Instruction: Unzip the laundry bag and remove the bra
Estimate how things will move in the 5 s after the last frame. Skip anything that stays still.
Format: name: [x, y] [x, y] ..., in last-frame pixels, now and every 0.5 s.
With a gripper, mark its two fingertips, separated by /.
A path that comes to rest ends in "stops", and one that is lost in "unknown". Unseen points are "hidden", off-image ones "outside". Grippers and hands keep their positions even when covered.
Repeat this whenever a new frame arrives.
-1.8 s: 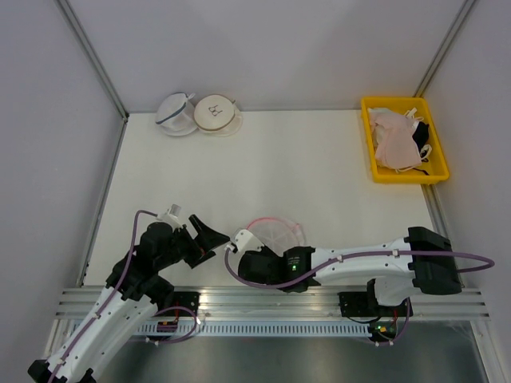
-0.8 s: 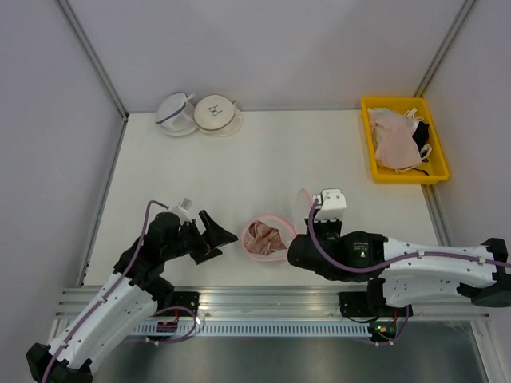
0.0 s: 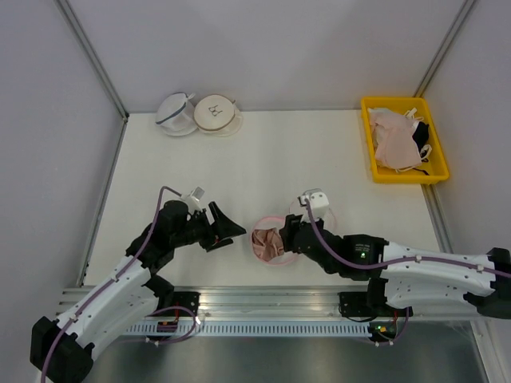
white mesh laundry bag with pink trim: [292, 231] [293, 231] [292, 231] [292, 232] [289, 235] [287, 239] [287, 240] [279, 244] [269, 249] [266, 251] [264, 249]
dusty pink bra: [268, 243] [268, 243] [268, 244] [268, 246] [271, 237] [282, 216] [322, 164] [392, 121] [420, 128] hidden [418, 128]
robot's left gripper: [233, 240]/[245, 230] [240, 242]/[252, 235] [244, 235]/[255, 229] [250, 239]/[256, 236] [254, 237]/[254, 237] [255, 238]/[255, 238] [254, 242]/[254, 242] [245, 252]/[245, 252] [237, 257]/[237, 257] [234, 253]/[234, 253] [228, 251]/[228, 251]
robot's right gripper: [281, 230]/[296, 227] [259, 243]/[271, 236] [258, 248]/[266, 243] [259, 250]/[259, 250] [269, 241]/[269, 241] [296, 205]/[296, 205] [331, 138]/[331, 138] [410, 64]/[410, 64] [434, 96]/[434, 96] [401, 98]/[416, 107] [347, 91]/[365, 97]

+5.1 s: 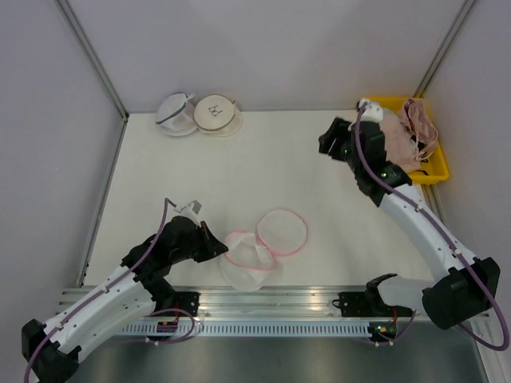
white mesh laundry bag with pink trim: [263, 249] [261, 246] [261, 246] [261, 243] [263, 229] [247, 250] [241, 267] [261, 252] [257, 255] [248, 266] [248, 268]
robot's left gripper: [227, 248]/[227, 248] [228, 237]/[228, 237] [228, 237]/[228, 237] [230, 239]/[230, 239] [235, 236]/[235, 236] [240, 226]/[255, 218] [226, 229]/[238, 219] [212, 231]/[225, 219] [196, 235]/[209, 222] [192, 236]/[206, 223] [210, 244]/[225, 232]
robot's right gripper: [322, 138]/[339, 142] [308, 222]/[322, 225] [305, 236]/[313, 240] [301, 238]/[301, 238] [298, 201]/[298, 201] [269, 220]/[269, 220] [260, 232]/[260, 232] [279, 211]/[279, 211] [262, 243]/[262, 243] [239, 277]/[245, 265] [263, 238]/[290, 221]

